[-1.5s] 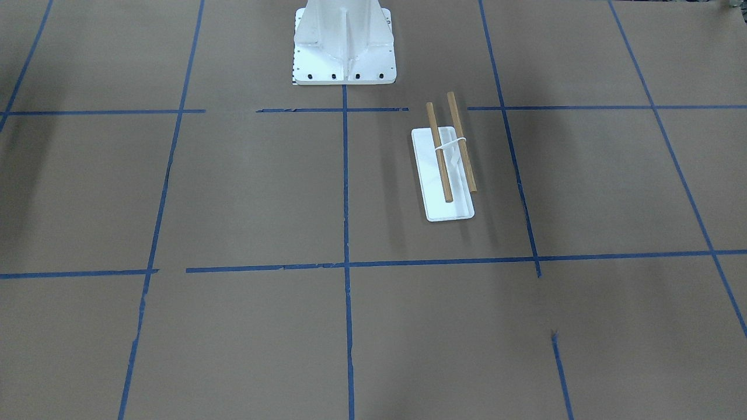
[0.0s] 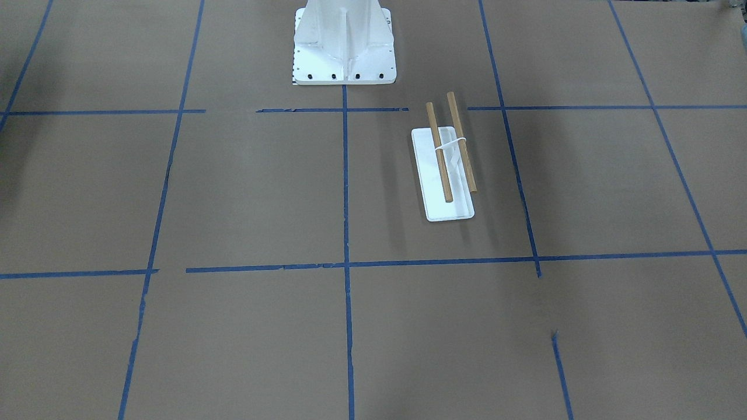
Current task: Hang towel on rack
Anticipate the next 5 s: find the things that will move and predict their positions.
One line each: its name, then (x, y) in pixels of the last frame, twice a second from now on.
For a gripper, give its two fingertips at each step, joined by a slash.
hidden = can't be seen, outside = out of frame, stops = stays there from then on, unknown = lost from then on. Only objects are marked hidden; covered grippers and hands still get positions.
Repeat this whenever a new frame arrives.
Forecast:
purple towel: hidden hidden hidden hidden hidden hidden (96, 258) (159, 239) (235, 217) (308, 196) (314, 188)
robot's left gripper: outside outside outside outside outside (733, 191)/(683, 166) (611, 206)/(571, 184) (467, 201)/(431, 202) (384, 190)/(362, 198) (354, 180)/(335, 188) (343, 173)/(329, 179)
robot's right gripper: outside outside outside outside outside outside (48, 247)/(46, 248) (164, 223)/(163, 224) (260, 192)/(259, 194) (307, 161)/(306, 162) (315, 154)/(314, 155)

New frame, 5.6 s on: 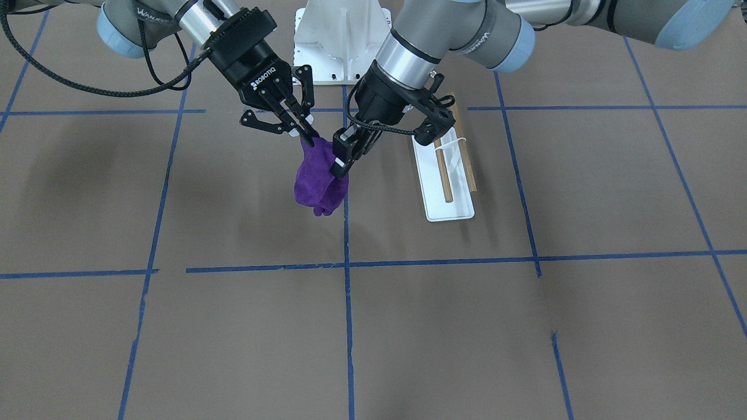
purple towel: (320, 178) (362, 176) (404, 174) (439, 172) (444, 170) (449, 168) stops
robot's left gripper: (339, 176)/(338, 176) (355, 167)/(354, 167) (410, 164)/(408, 164) (472, 166)/(470, 166) (491, 168)/(489, 168) (496, 175)/(490, 174) (551, 187)/(514, 180) (668, 197)/(620, 190) outside/(720, 173) outside outside
robot's right gripper: (319, 142)/(314, 146) (309, 131)/(275, 158) (224, 160)/(171, 186) (128, 192)/(67, 219) (107, 199)/(45, 226) (103, 200)/(40, 226) (47, 206)/outside outside outside outside outside

